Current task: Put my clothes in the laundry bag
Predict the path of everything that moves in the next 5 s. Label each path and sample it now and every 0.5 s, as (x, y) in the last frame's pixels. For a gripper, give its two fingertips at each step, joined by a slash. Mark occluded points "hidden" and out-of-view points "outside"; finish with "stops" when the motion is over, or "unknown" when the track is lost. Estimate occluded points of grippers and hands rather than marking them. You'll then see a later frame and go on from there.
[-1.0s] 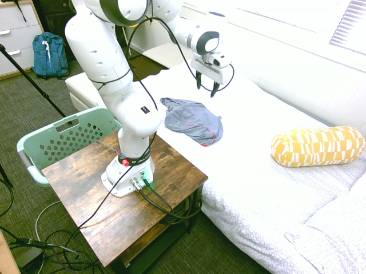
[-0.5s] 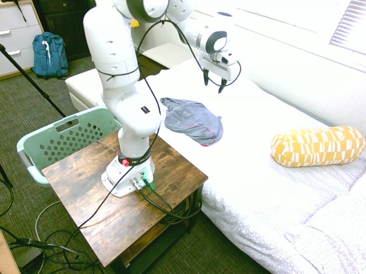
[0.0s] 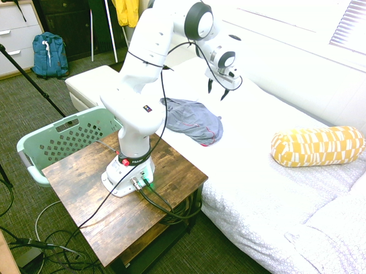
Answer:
gray garment with red trim: (193, 120) (193, 120) (193, 120) (193, 120) (193, 120) (193, 120) (194, 120) (190, 110) (176, 84) (130, 77) (111, 93)
robot gripper: (209, 94)/(221, 100) (199, 111)/(210, 118) (188, 122)/(201, 127) (185, 128)/(198, 132) (188, 128)/(197, 132) (191, 128)/(197, 131) (195, 122)/(198, 124) (193, 95)/(195, 97) (175, 48)/(178, 49) (123, 34)/(126, 35) (102, 52)/(104, 53)

